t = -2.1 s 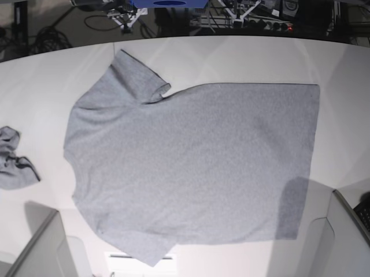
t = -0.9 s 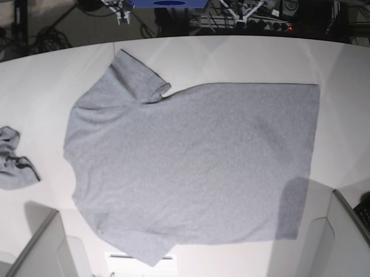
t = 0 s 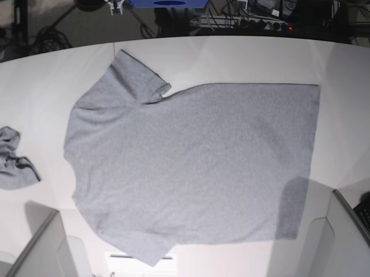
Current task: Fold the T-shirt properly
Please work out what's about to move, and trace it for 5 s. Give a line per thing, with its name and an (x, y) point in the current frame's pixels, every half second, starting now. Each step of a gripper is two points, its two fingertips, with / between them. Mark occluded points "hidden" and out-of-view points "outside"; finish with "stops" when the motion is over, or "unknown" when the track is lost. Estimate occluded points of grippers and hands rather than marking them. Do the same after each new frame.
robot's left gripper: outside outside outside outside (289, 4)/(289, 4) (290, 39)/(290, 39) (308, 57)/(307, 57) (323, 56)/(310, 58) (323, 59)/(308, 63) (328, 72)/(318, 79) (331, 77)/(323, 86)
robot's right gripper: outside outside outside (66, 3)/(66, 3) (49, 26)/(49, 26) (63, 67)/(63, 67) (95, 82)/(95, 82) (101, 83)/(95, 73) (116, 81)/(110, 71) (121, 73)/(119, 70) (122, 70)/(122, 70)

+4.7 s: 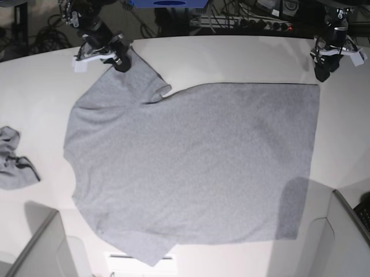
grey T-shirt with black lettering: (187, 160) (187, 160) (187, 160) (187, 159) (188, 154) (189, 148) (189, 143) (190, 137) (190, 137) (191, 141) (192, 147)
robot's left gripper: (329, 70)/(321, 78) (331, 82)/(324, 92) (321, 94)/(314, 103) (307, 99)/(307, 99) (305, 86)/(305, 86) (303, 74)/(302, 74) (311, 67)/(311, 67) (310, 68)/(310, 69) (311, 85)/(311, 85) (315, 96)/(315, 97) (311, 101)/(310, 102)
robot's right gripper: (121, 70)/(121, 70) (122, 70)/(122, 70) (122, 70)/(122, 70) (122, 72)/(121, 72) (115, 71)/(115, 71) (114, 56)/(114, 56) (116, 45)/(116, 45) (117, 56)/(117, 56) (122, 80)/(122, 80) (123, 104)/(123, 104) (122, 123)/(121, 123)

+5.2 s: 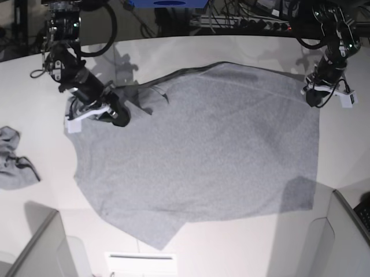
grey T-shirt with black lettering: (193, 149) (192, 157) (192, 159) (192, 161) (193, 164) stops
robot's left gripper: (311, 105)/(311, 106) (317, 114)/(316, 114) (319, 116)/(319, 117) (318, 124)/(317, 124) (322, 131)/(321, 131) (320, 133)/(319, 133) (320, 133)/(319, 133) (327, 134)/(316, 147) (346, 144)/(341, 163) (330, 80)/(320, 98) (320, 93)/(315, 101)
robot's right gripper: (120, 128)/(120, 128) (117, 146)/(117, 145) (116, 155)/(116, 155) (115, 161)/(115, 161) (114, 169)/(114, 168) (118, 178)/(118, 178) (118, 176)/(118, 176) (120, 179)/(115, 173) (77, 151)/(75, 143) (76, 117)/(74, 103) (77, 115)/(74, 100)

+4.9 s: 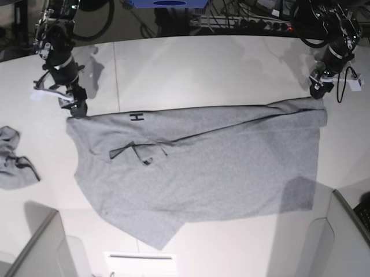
grey T-shirt with black lettering: (193, 164) (193, 164) (193, 164) (193, 164) (194, 161) (196, 164) (195, 158) (192, 133) (192, 116) (192, 111) (192, 107)
robot's left gripper: (322, 88)/(315, 98) (321, 100)/(315, 108) (318, 101)/(316, 105) (316, 101)/(316, 101) (320, 102)/(320, 102) (341, 162)/(340, 163) (341, 121)/(340, 122) (333, 77)/(333, 78) (330, 56)/(330, 56) (328, 48)/(328, 48) (329, 48)/(328, 49)
robot's right gripper: (77, 115)/(74, 101) (77, 115)/(74, 101) (78, 120)/(76, 106) (83, 131)/(83, 122) (81, 126)/(81, 125) (69, 157)/(69, 157) (58, 142)/(58, 141) (65, 96)/(65, 96) (67, 75)/(67, 74) (68, 71)/(68, 71) (69, 63)/(69, 62)

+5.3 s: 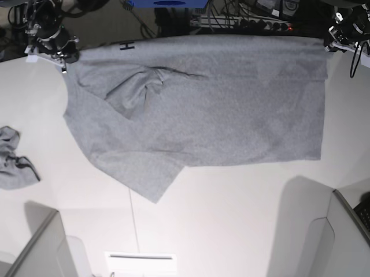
robot's left gripper: (332, 46)/(326, 51) (359, 48)/(344, 64) outside outside outside outside outside/(360, 116) (357, 119)/(335, 134) (345, 148)/(321, 159) (332, 149)/(307, 158) (330, 151)/(310, 159)
robot's right gripper: (69, 62)/(69, 60) (33, 66)/(33, 52) (46, 143)/(42, 131) (84, 187)/(70, 175) (118, 182)/(100, 181) (118, 180)/(107, 179) (114, 181)/(113, 181) (119, 177)/(119, 177) (122, 186)/(122, 187) (124, 188)/(124, 188) (115, 186)/(115, 186)

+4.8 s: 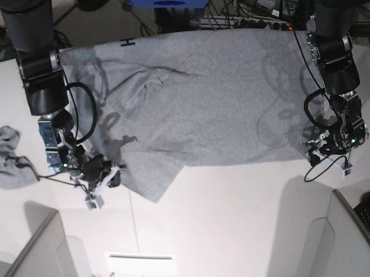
robot's left gripper: (332, 149)/(307, 159) (326, 153)/(311, 159) (315, 157)/(314, 158) (316, 162)/(315, 162) (317, 170)/(316, 170) (313, 166)/(312, 166) stops
robot's right gripper: (115, 187)/(115, 187) (115, 185)/(115, 185) (115, 185)/(115, 185) (106, 191)/(106, 191) (107, 186)/(107, 186) (103, 190)/(94, 189) (104, 194)/(86, 190) (120, 188)/(101, 187) (119, 178)/(100, 178) (110, 179)/(110, 179) (106, 185)/(106, 185)

